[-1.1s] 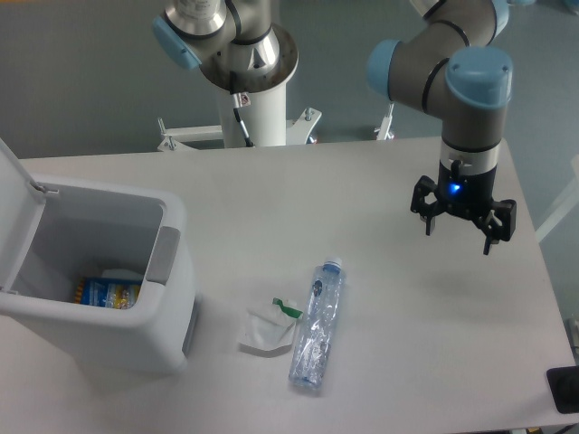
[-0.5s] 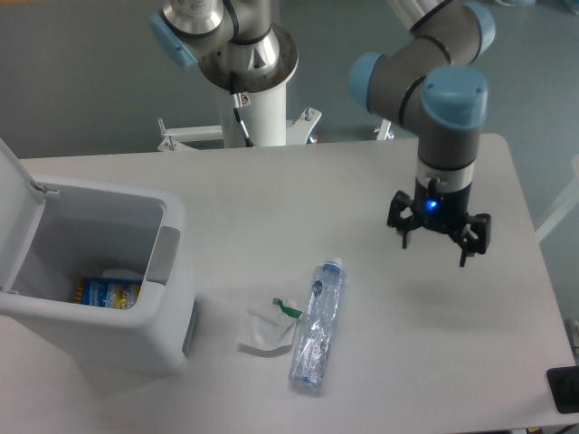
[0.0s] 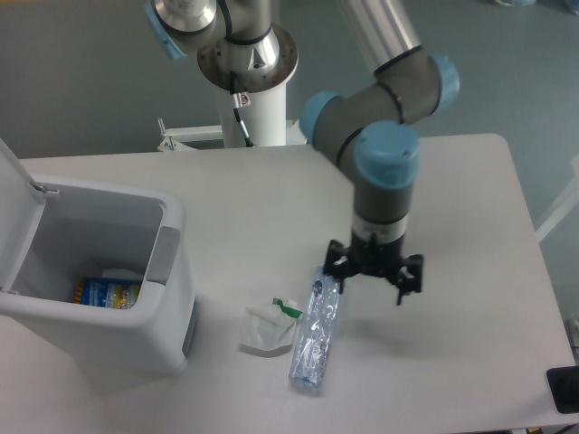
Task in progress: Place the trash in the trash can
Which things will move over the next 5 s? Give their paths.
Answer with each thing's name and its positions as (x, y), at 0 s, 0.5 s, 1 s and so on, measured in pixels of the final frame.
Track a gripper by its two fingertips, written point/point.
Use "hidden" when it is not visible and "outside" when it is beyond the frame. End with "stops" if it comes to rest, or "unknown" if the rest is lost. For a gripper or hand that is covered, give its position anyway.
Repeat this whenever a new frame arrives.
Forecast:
white wrapper with green label: (270, 327) (270, 327) (270, 327) (270, 327) (270, 327) (270, 331) (271, 334) (271, 337) (185, 273) (124, 269) hidden
gripper: (400, 299)/(347, 290) (337, 298)/(291, 283) (295, 303)/(252, 282) (294, 309)/(253, 286) (289, 319)/(249, 296) (272, 313)/(272, 313) (288, 314)/(288, 314) (286, 332)/(286, 332) (225, 280)/(225, 280) (121, 235)/(84, 210) (211, 255)/(147, 221)

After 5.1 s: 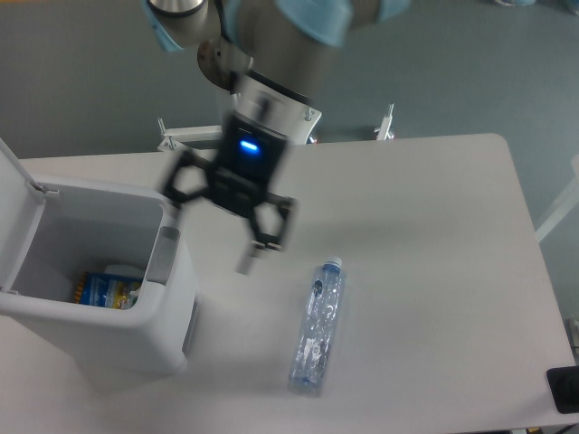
clear plastic bottle: (318, 325) (318, 325) (318, 325) (318, 325) (319, 326) (319, 326) (319, 336) (251, 321) (130, 282) (63, 273) (71, 273)
gripper: (239, 265)/(174, 233) (394, 344)/(335, 333) (355, 369)/(301, 359) (337, 367)/(286, 355) (327, 371)/(291, 362) (312, 368)/(305, 366) (329, 388)/(321, 386) (251, 364)/(240, 359) (99, 295)/(88, 287) (4, 286)/outside (67, 307)/(2, 250)

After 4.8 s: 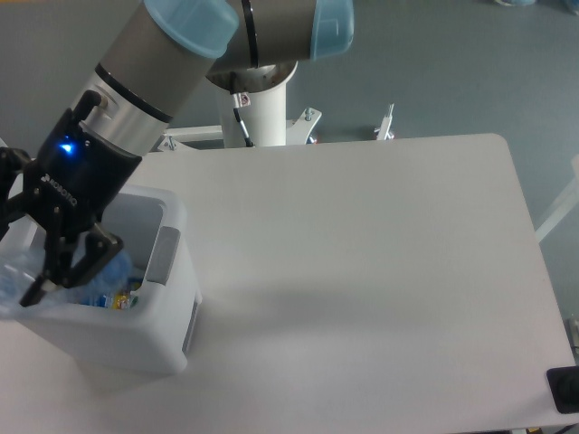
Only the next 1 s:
clear plastic bottle: (57, 278) (88, 268) (118, 258)
gripper: (36, 299)/outside (168, 319)/(97, 271) (385, 346)/(316, 324)

